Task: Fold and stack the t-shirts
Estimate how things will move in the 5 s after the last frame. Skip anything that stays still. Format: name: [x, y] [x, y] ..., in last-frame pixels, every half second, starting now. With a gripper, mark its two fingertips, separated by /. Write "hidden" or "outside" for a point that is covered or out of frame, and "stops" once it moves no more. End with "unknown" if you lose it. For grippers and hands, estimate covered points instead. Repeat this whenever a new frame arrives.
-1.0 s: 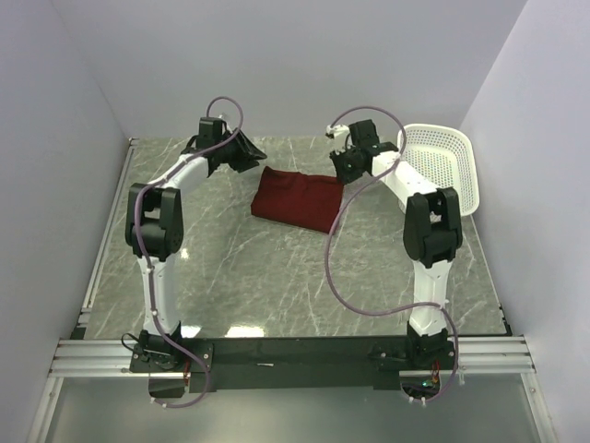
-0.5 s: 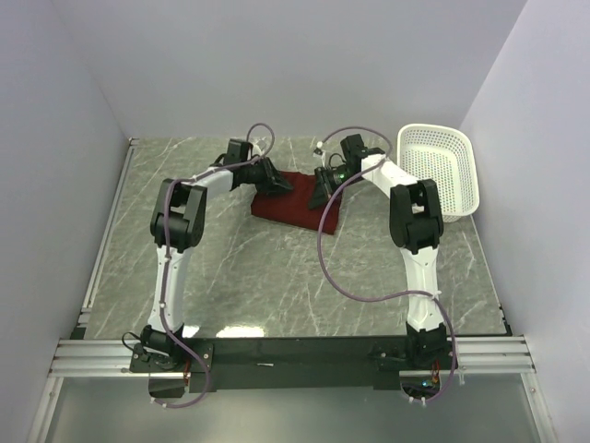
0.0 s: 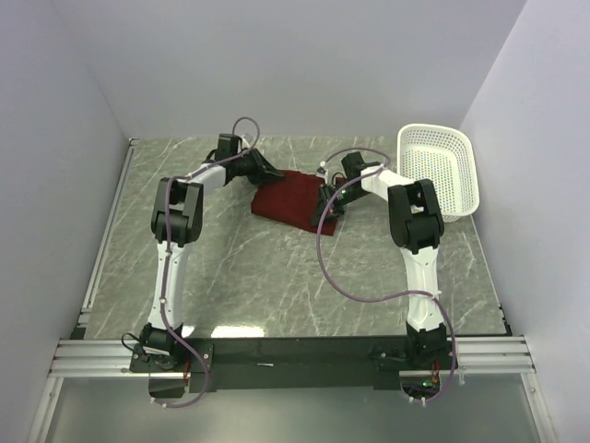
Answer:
folded dark red t-shirt: [298, 198] [298, 198] [298, 198] [298, 199] [298, 199] [298, 199] [298, 199] [298, 199] [286, 199] [209, 188] [182, 185]
robot's left gripper: [281, 178]/[282, 176] [269, 167]/[271, 164] [258, 161]/[260, 157] [282, 192]/[285, 190] [278, 213]/[281, 210] [275, 209]/[279, 206] [247, 181]/[263, 175] [253, 192]/[266, 189] [260, 196]/[260, 196] [163, 194]/[163, 194] [129, 160]/[140, 154]
robot's right gripper: [312, 225]/[312, 226] [313, 226]/[313, 226] [316, 227]/[316, 227] [312, 187]/[312, 187] [319, 190]/[319, 190] [343, 178]/[343, 178] [346, 191]/[358, 182] [353, 219]/[366, 207] [363, 214]/[376, 203] stops

